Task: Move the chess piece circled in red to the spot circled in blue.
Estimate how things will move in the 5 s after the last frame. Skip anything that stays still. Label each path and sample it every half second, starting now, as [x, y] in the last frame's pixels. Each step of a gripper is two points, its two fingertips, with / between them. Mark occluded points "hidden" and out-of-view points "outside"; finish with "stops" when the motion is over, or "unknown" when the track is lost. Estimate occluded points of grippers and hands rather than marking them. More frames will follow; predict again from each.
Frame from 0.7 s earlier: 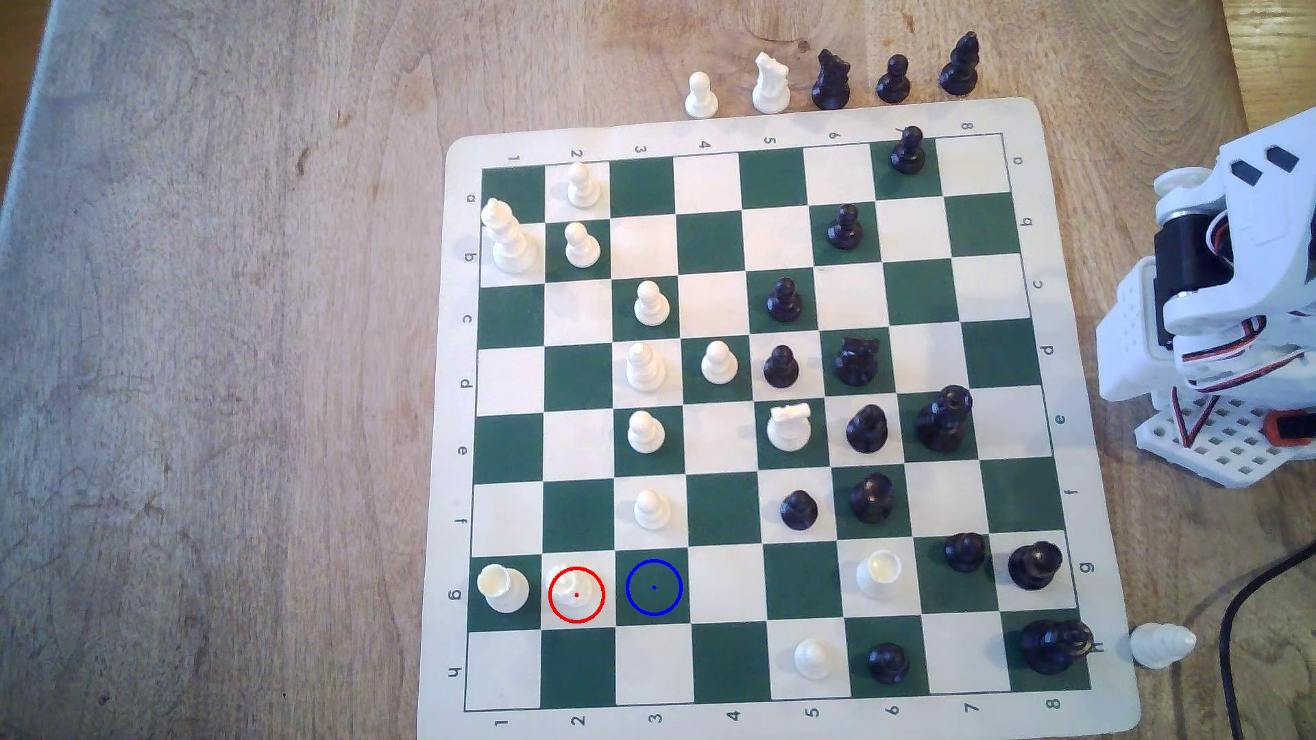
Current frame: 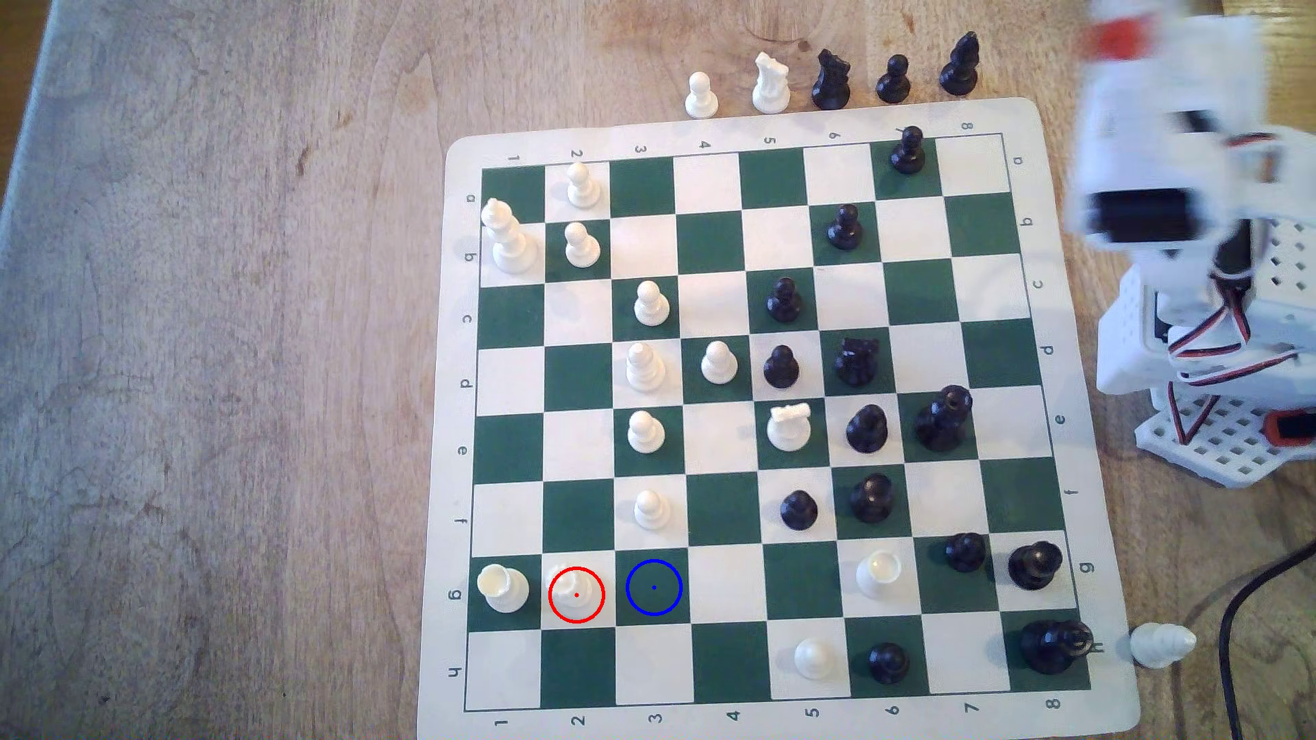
white chess piece: [574, 592] [574, 592] [574, 592] [574, 592] [574, 592] [574, 592] [574, 592] [574, 592] [580, 582] [588, 569] [652, 580]
gripper: [1126, 22]/[1126, 21] [761, 195]/[761, 194] [612, 406]/[611, 401] [603, 553]/[596, 522] [583, 591]/[571, 550] [562, 588]/[553, 552] [555, 603]/[547, 572] [563, 610]/[556, 585] [578, 616]/[574, 602] [582, 602]/[577, 587] [649, 607]/[644, 593]

